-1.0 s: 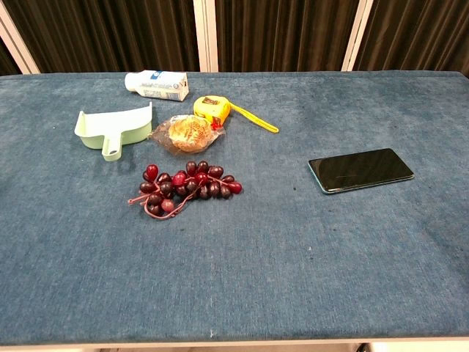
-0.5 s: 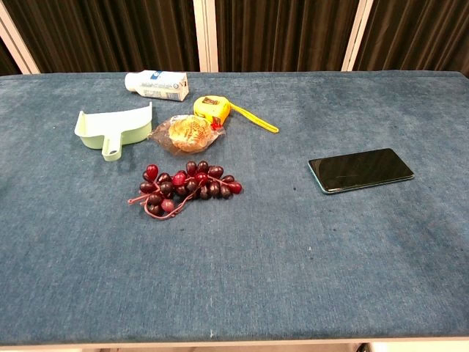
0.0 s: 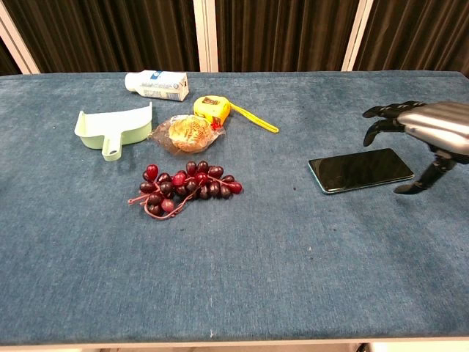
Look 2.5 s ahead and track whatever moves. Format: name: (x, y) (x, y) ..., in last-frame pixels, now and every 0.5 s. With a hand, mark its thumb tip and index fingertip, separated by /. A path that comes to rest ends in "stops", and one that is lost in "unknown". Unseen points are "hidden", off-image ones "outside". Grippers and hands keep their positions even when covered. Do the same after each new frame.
smartphone with teal back: (361, 171) (361, 171) (355, 167) (353, 158) (354, 150) (344, 139)
five-fingered robot hand: (396, 191)/(366, 144) (385, 189)/(360, 151) (373, 183)/(350, 151) (373, 163)/(350, 157) (374, 148)/(352, 145) (363, 129)/(352, 116)

